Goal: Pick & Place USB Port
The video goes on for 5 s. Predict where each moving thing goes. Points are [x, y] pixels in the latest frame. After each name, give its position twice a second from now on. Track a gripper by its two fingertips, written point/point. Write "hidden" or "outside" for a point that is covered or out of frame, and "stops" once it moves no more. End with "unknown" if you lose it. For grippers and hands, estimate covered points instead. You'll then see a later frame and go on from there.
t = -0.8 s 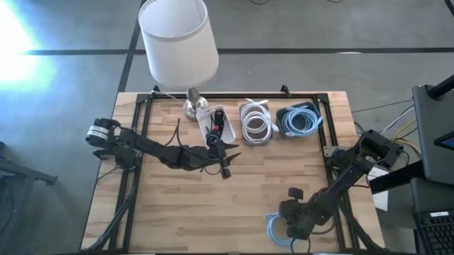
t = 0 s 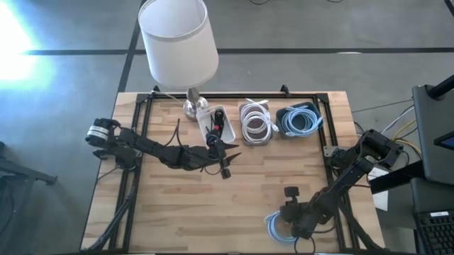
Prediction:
coiled blue cable: [284, 227] [275, 209] [274, 178] [287, 147] [298, 122] stops
robot's left gripper: [238, 145]/[241, 151] [238, 145]/[241, 151] [236, 148]/[238, 154] [235, 149]/[238, 154] [235, 149]/[237, 154] [235, 149]/[237, 154] [235, 149]/[237, 154] [235, 149]/[237, 155] [214, 137]/[216, 144] [191, 135]/[193, 141] [181, 138]/[183, 144]
robot's right gripper: [281, 211]/[281, 209] [275, 194]/[275, 193] [278, 164]/[279, 163] [298, 127]/[299, 126] [310, 118]/[312, 118] [310, 115]/[312, 114] [307, 117]/[311, 116] [302, 114]/[310, 111] [286, 124]/[292, 118] [285, 139]/[289, 133] [275, 166]/[274, 158]

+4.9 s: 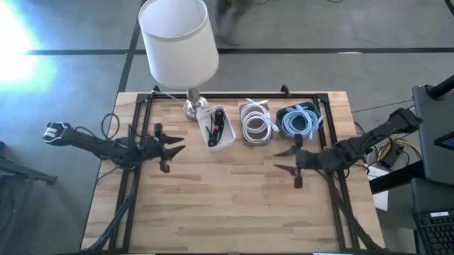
robot's right gripper: [274, 163]/[274, 155] [277, 163]/[277, 156] [285, 159]/[285, 152] [297, 157]/[296, 150] [296, 159]/[295, 152] stops

